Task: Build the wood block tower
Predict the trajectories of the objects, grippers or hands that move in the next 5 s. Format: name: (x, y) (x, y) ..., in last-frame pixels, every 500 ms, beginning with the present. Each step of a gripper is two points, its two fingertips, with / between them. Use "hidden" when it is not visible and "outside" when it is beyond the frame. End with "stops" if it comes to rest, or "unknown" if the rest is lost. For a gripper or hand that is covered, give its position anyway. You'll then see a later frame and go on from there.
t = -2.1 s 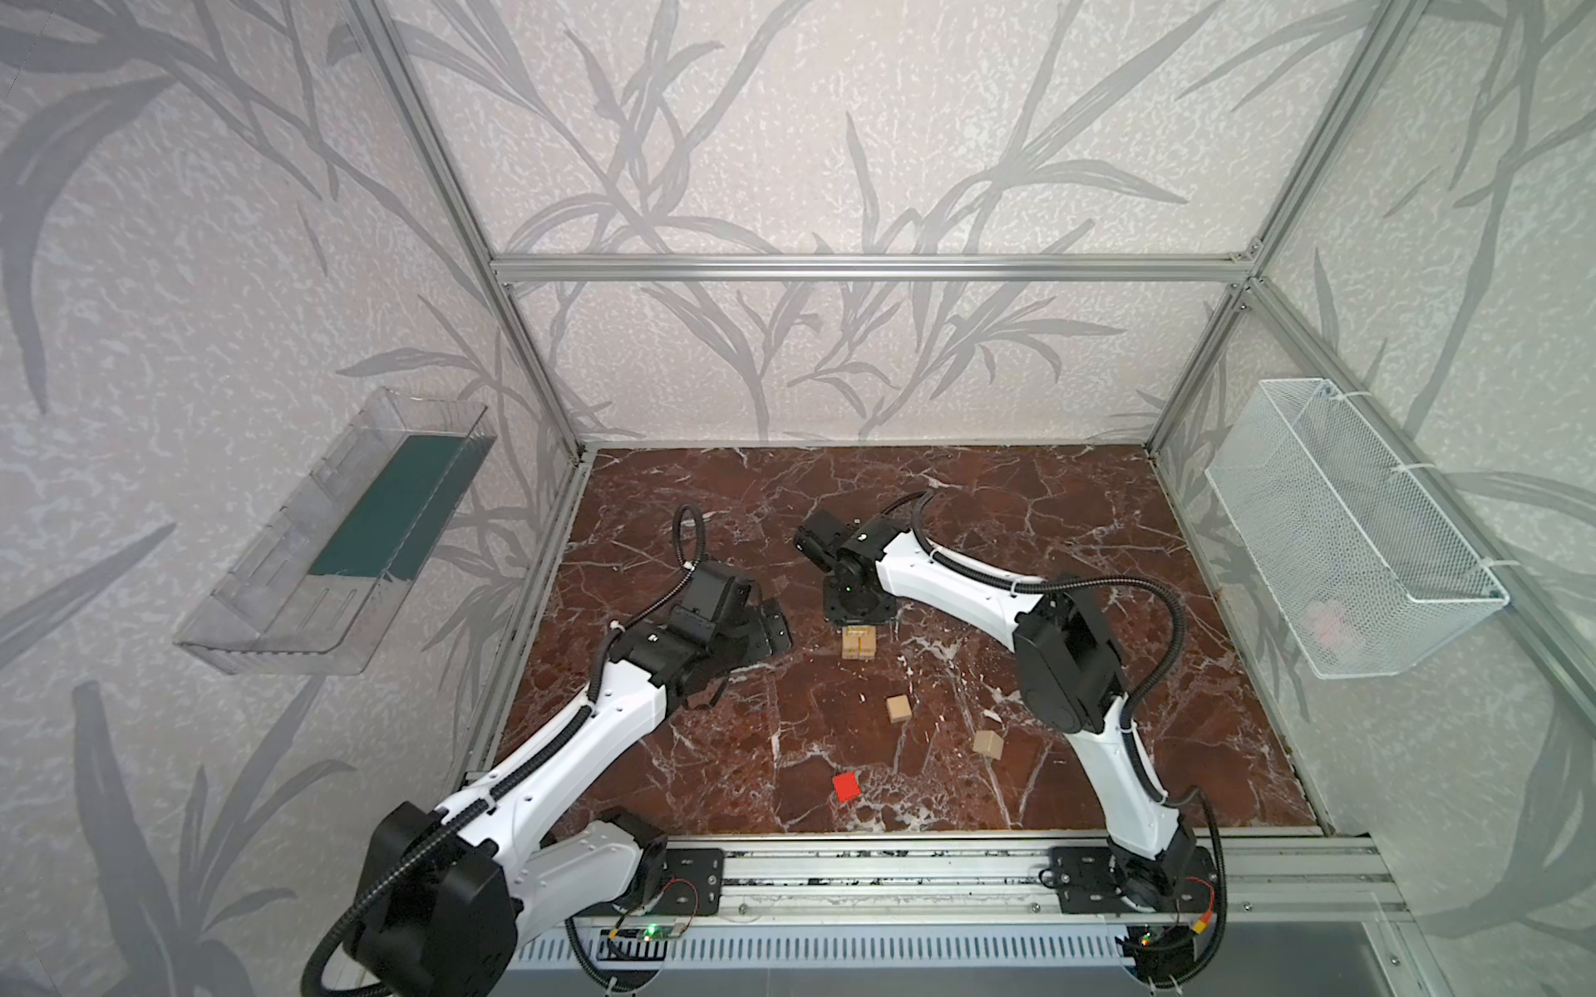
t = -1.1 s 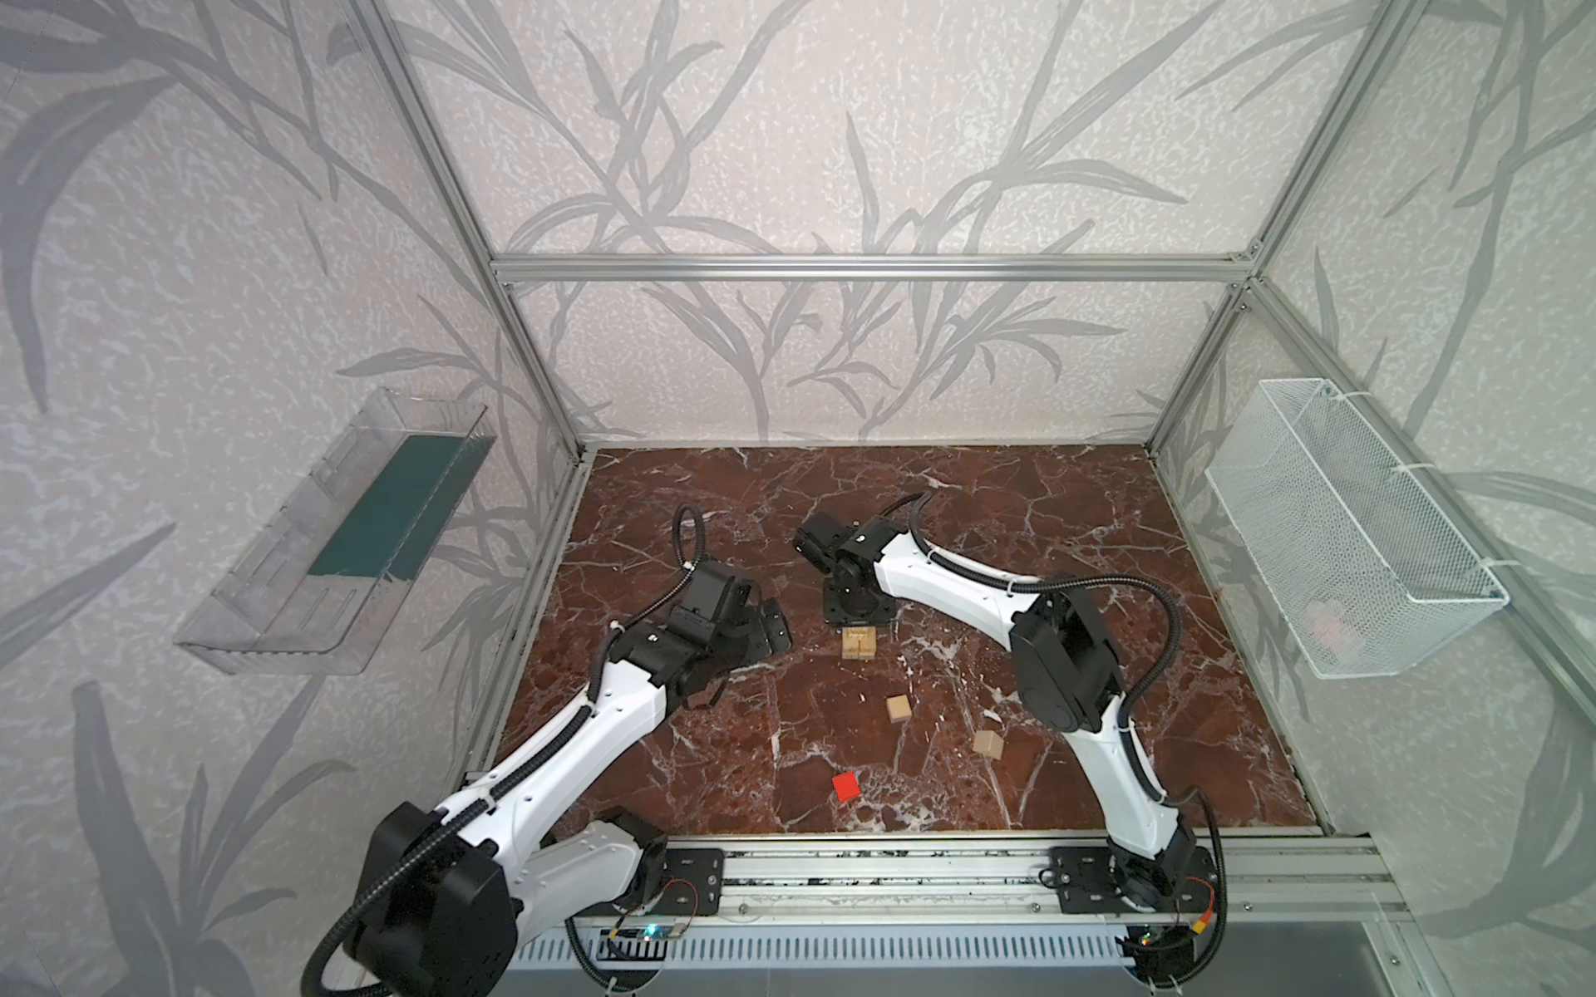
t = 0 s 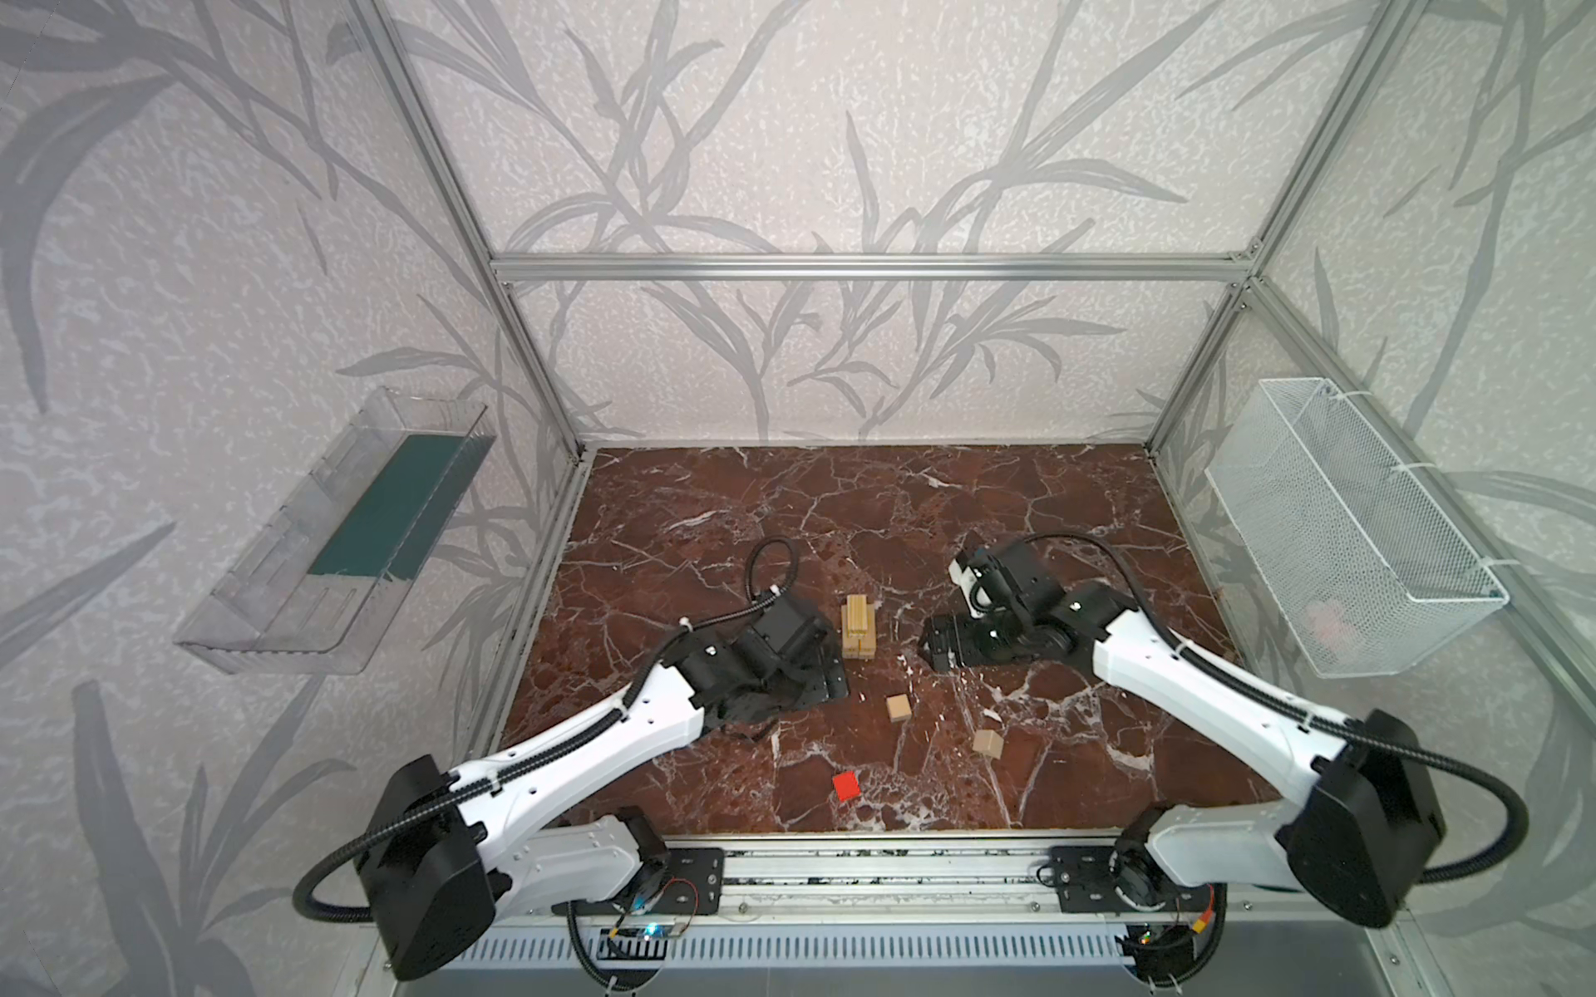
robot's left gripper: (786, 696)/(846, 677) (868, 704)/(924, 691) (878, 704)/(919, 695) (885, 711)/(913, 705) (888, 715)/(913, 710) (890, 713)/(906, 711) (880, 687)/(896, 688) (855, 629)/(870, 629) (856, 617)/(871, 617) stops
robot's right gripper: (919, 651)/(974, 646) (963, 664)/(1012, 671) (976, 644)/(1022, 658) (976, 647)/(1020, 663) (975, 647)/(1019, 663) (974, 648)/(1017, 664) (959, 655)/(1002, 664) (930, 661)/(973, 665) (926, 650)/(968, 656) stops

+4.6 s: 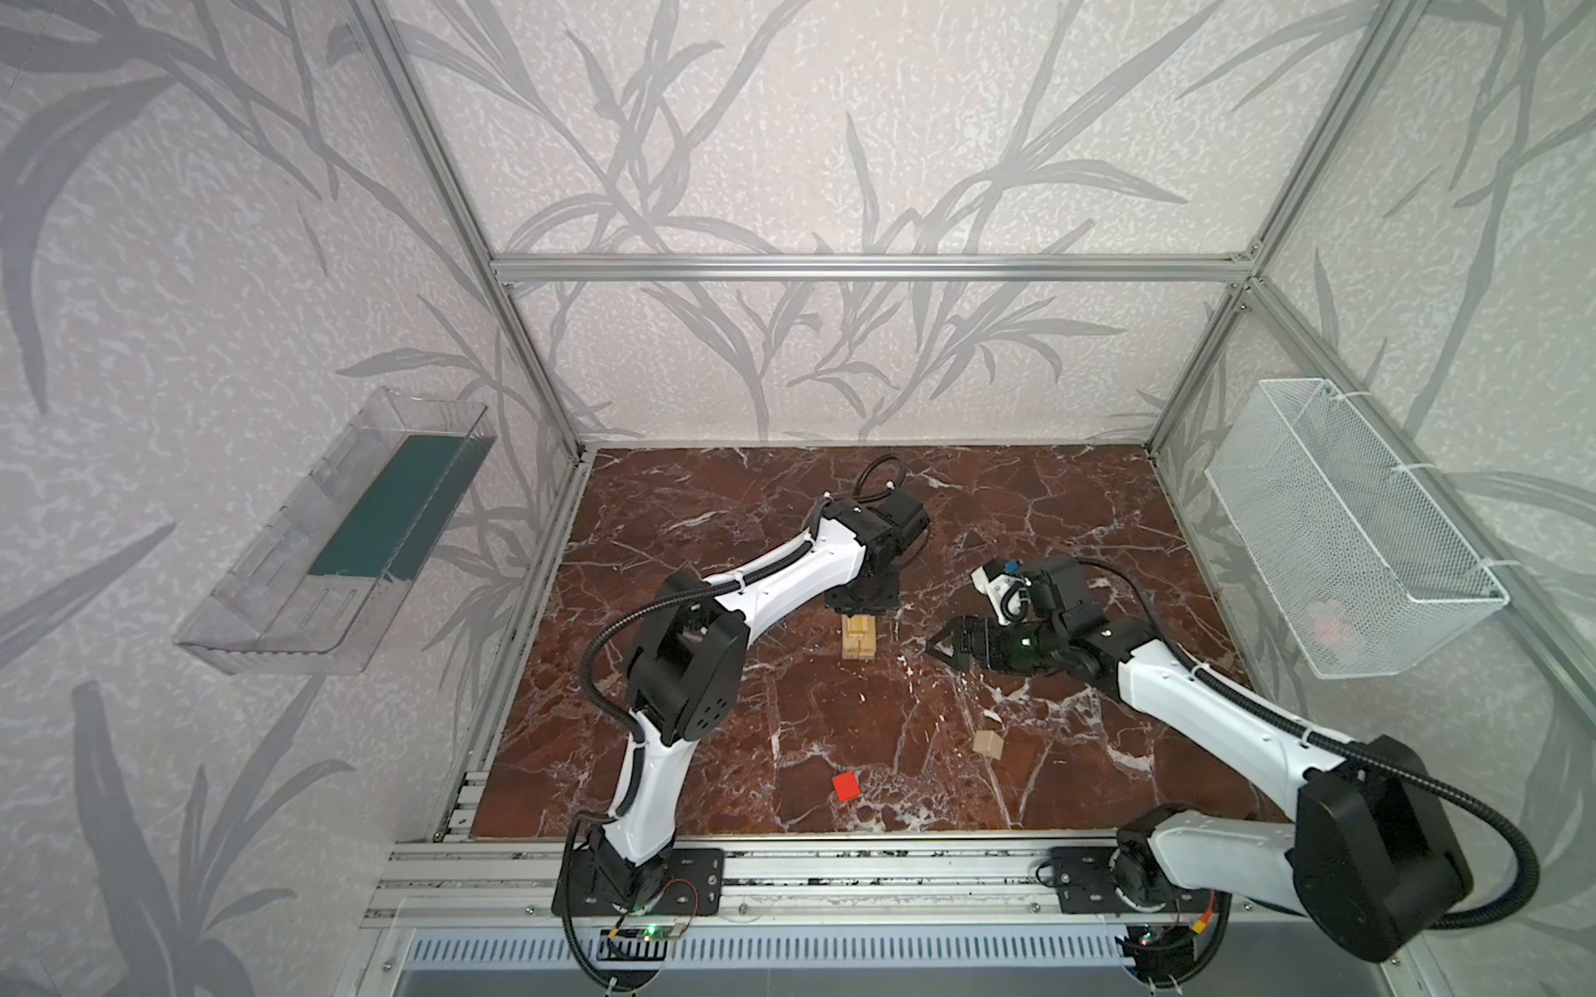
robot's left gripper: (856, 608)/(870, 608) (855, 611)/(869, 611) (850, 610)/(870, 610) (846, 609)/(874, 609) (834, 632)/(870, 632) (832, 721)/(870, 735) (827, 756)/(863, 776) (838, 767)/(871, 791) (840, 785)/(866, 806) (834, 783)/(861, 802) (830, 777)/(854, 790)
robot's right gripper: (927, 648)/(969, 653) (928, 648)/(971, 653) (929, 648)/(972, 653) (932, 650)/(975, 654) (936, 659)/(981, 658) (934, 708)/(978, 700) (935, 737)/(978, 730) (938, 729)/(984, 726) stops

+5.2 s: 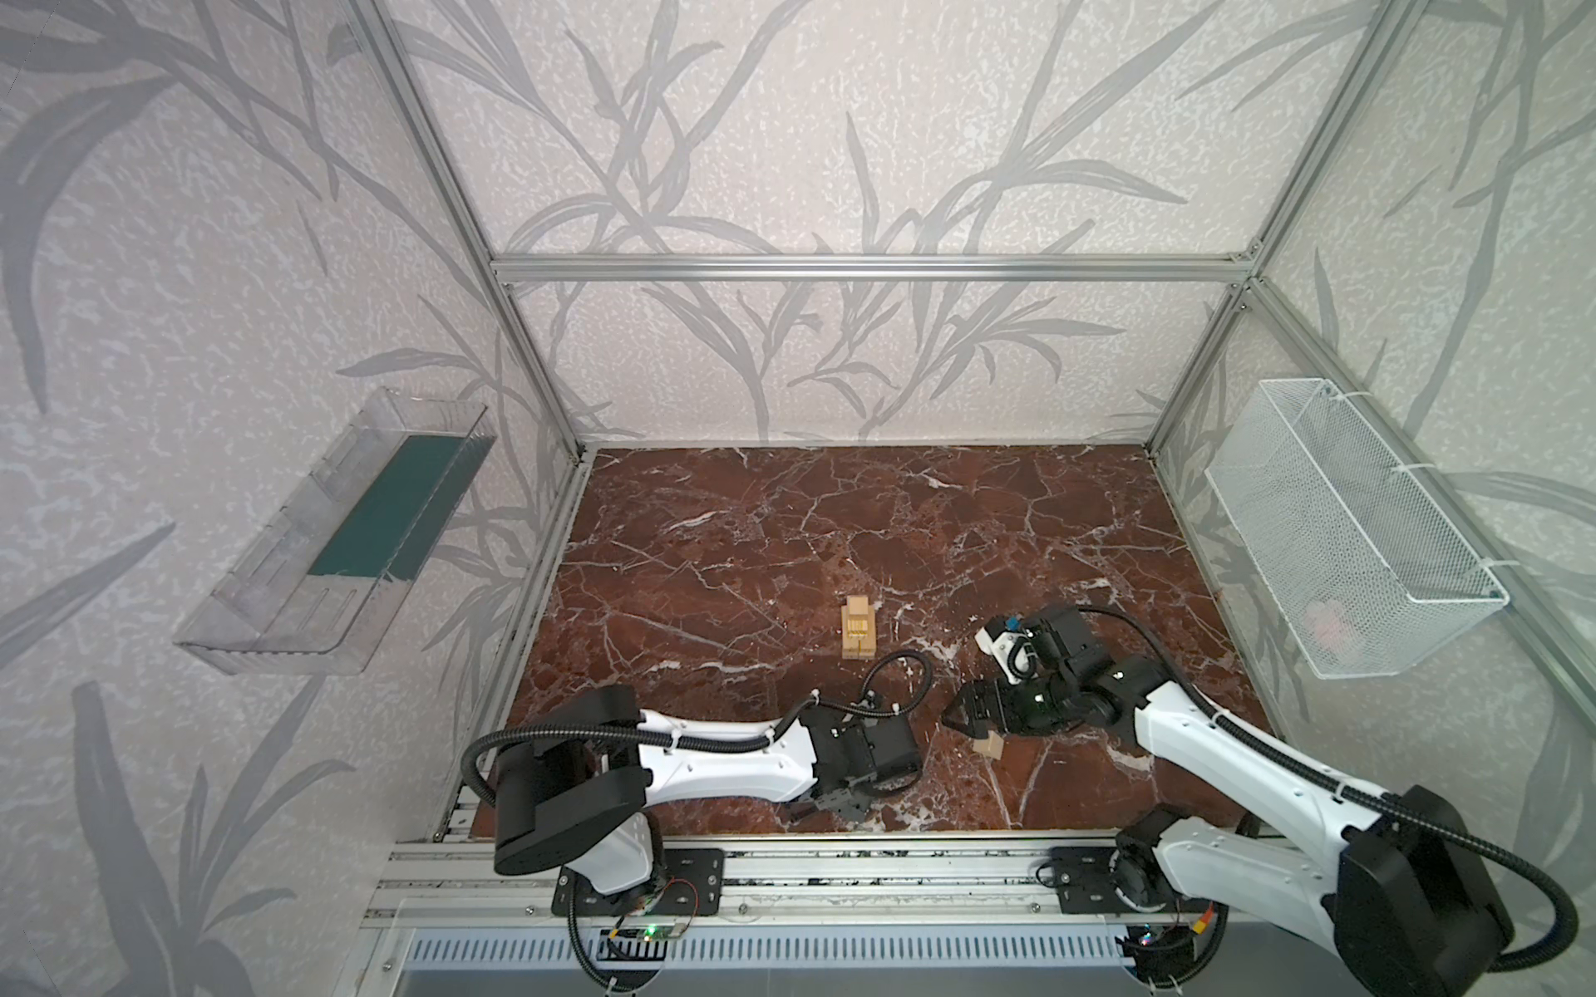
robot's left gripper: (831, 780)/(853, 792) (834, 781)/(852, 789) (832, 747)/(847, 751) (832, 641)/(848, 640) (853, 603)/(867, 602) stops
robot's right gripper: (944, 719)/(989, 719) (943, 718)/(988, 718) (944, 712)/(989, 709) (932, 686)/(976, 684) (933, 658)/(978, 663) stops

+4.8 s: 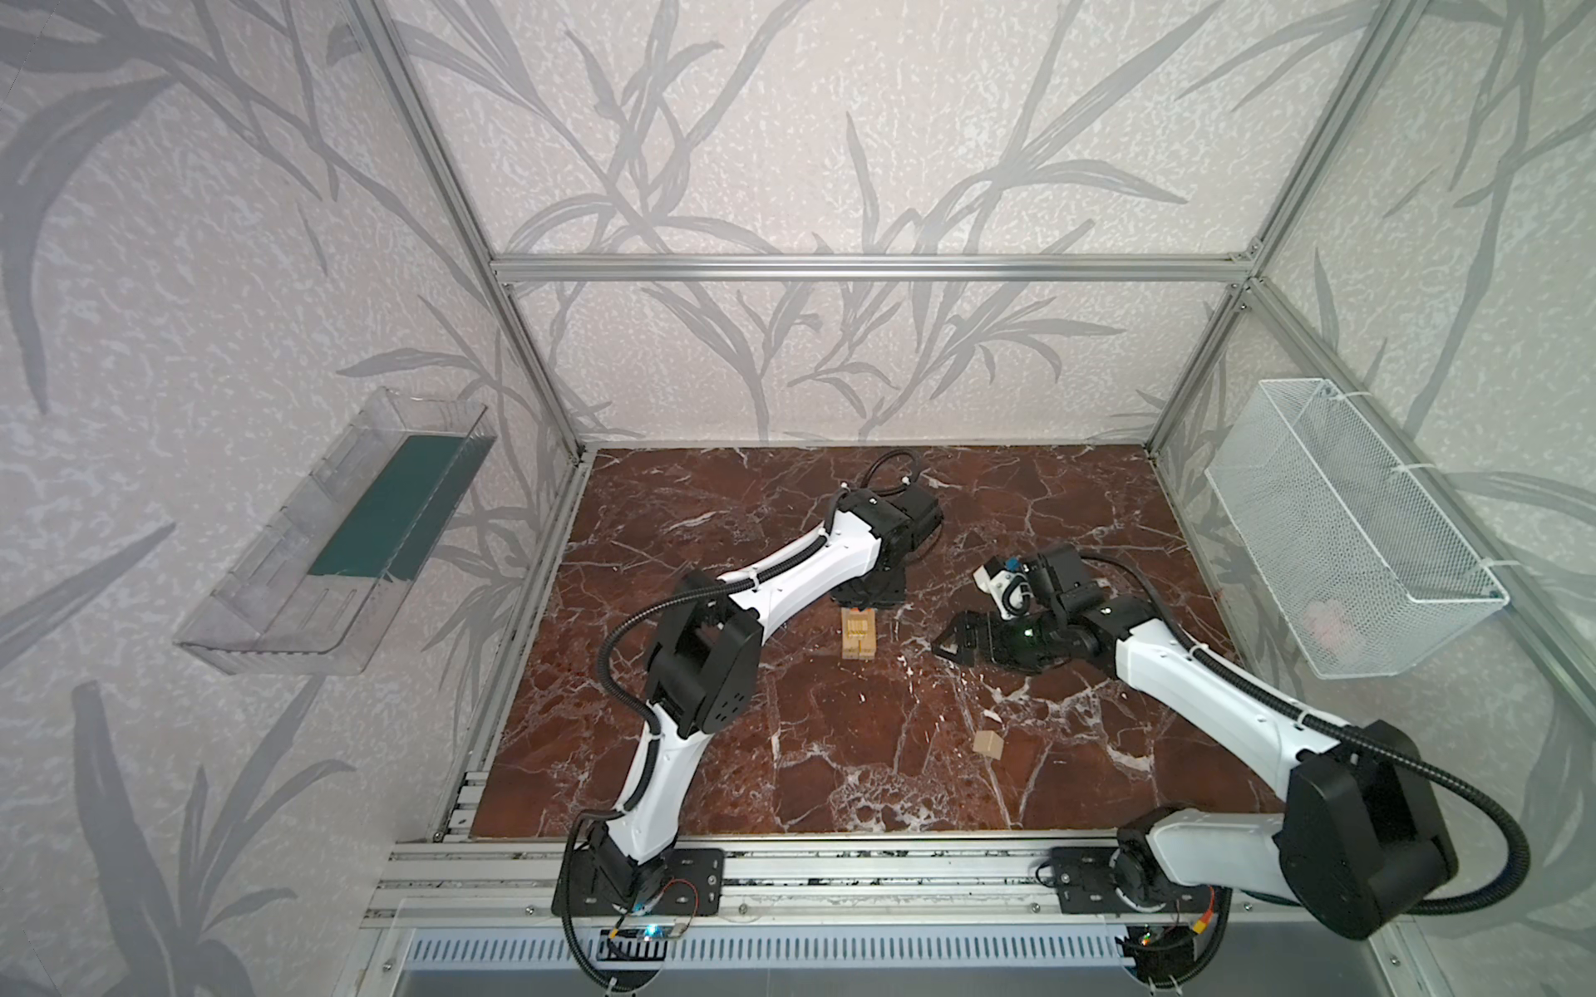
robot's left gripper: (853, 602)/(874, 602) (850, 602)/(874, 602) (846, 595)/(879, 595) (826, 603)/(878, 603) (804, 632)/(864, 637) (792, 631)/(855, 636) (787, 634)/(850, 636) (786, 634)/(849, 636) (784, 636)/(847, 637) (783, 636)/(846, 637) (771, 627)/(834, 625)
robot's right gripper: (934, 648)/(978, 656) (934, 648)/(978, 656) (936, 652)/(981, 660) (962, 686)/(1016, 690) (964, 738)/(1023, 741) (940, 733)/(991, 726) (943, 760)/(986, 747) (956, 778)/(993, 767) (962, 769)/(989, 763) (968, 770)/(987, 766) (944, 713)/(963, 710)

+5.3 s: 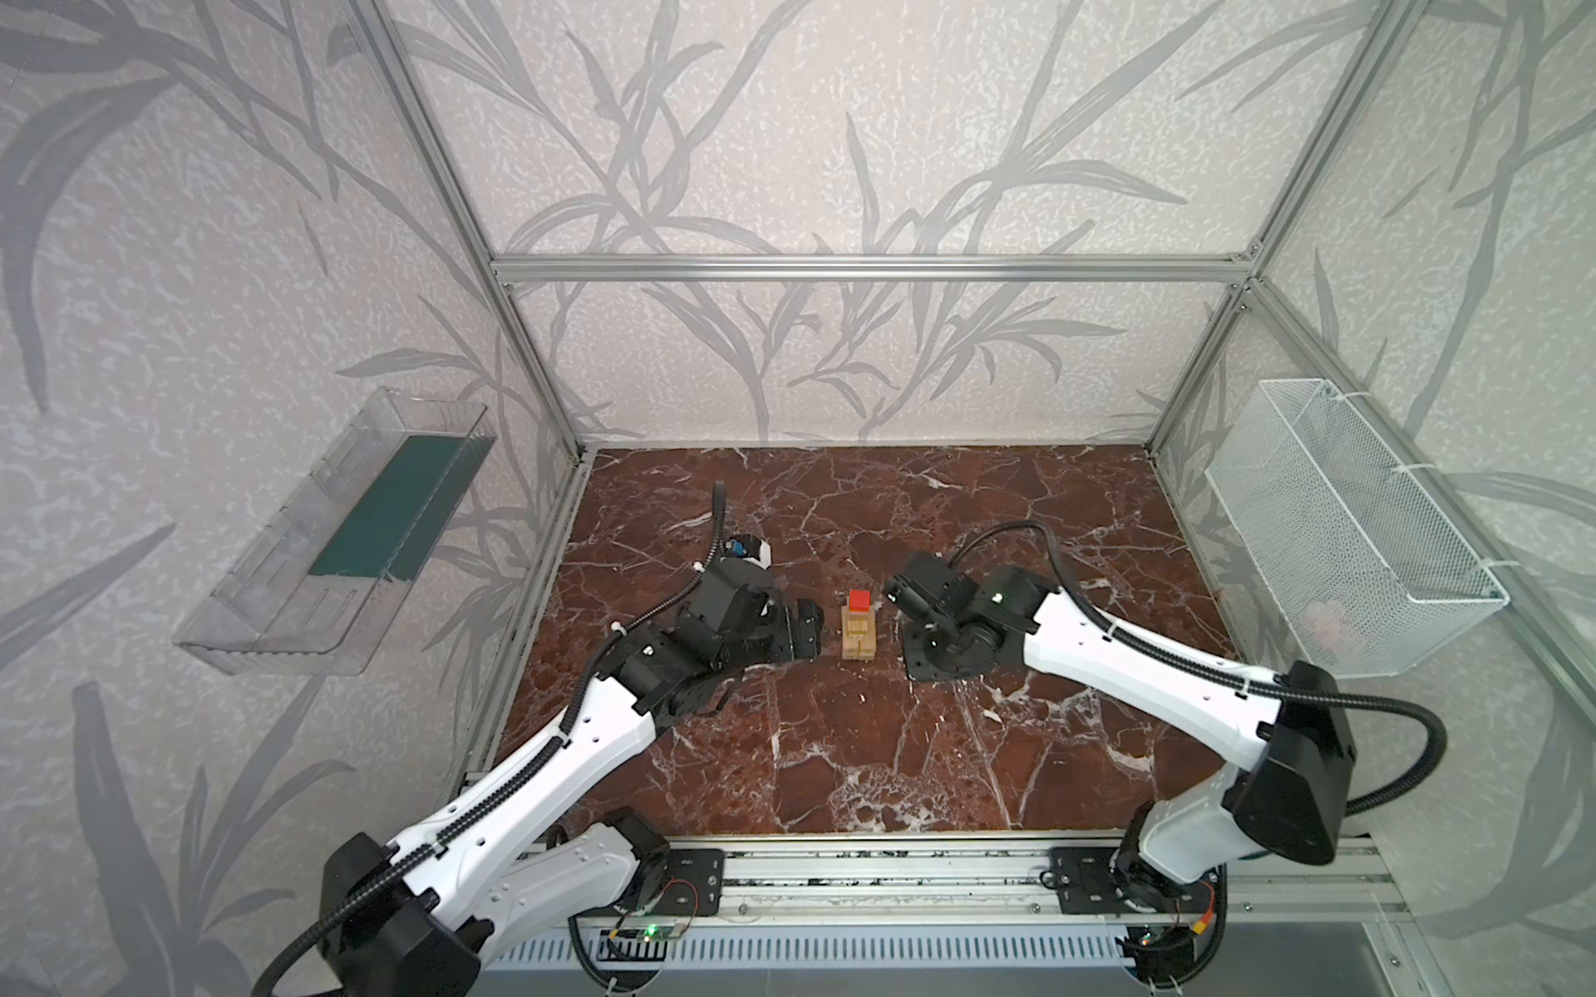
robot's left gripper: (758, 618)/(821, 614) (737, 619)/(798, 609) (725, 618)/(785, 606) (725, 618)/(784, 605) (725, 618)/(784, 604) (725, 618)/(783, 604) (725, 618)/(784, 604) (725, 618)/(784, 604) (715, 617)/(775, 602) (593, 613)/(652, 580) (615, 600)/(675, 586)
robot's right gripper: (913, 660)/(933, 658) (859, 596)/(878, 595) (848, 590)/(866, 589) (850, 596)/(868, 595) (851, 594)/(869, 593) (850, 591)/(868, 590) (846, 592)/(870, 592) (845, 593)/(869, 592) (861, 586)/(918, 580) (1030, 601)/(1097, 600) (1038, 597)/(1098, 595)

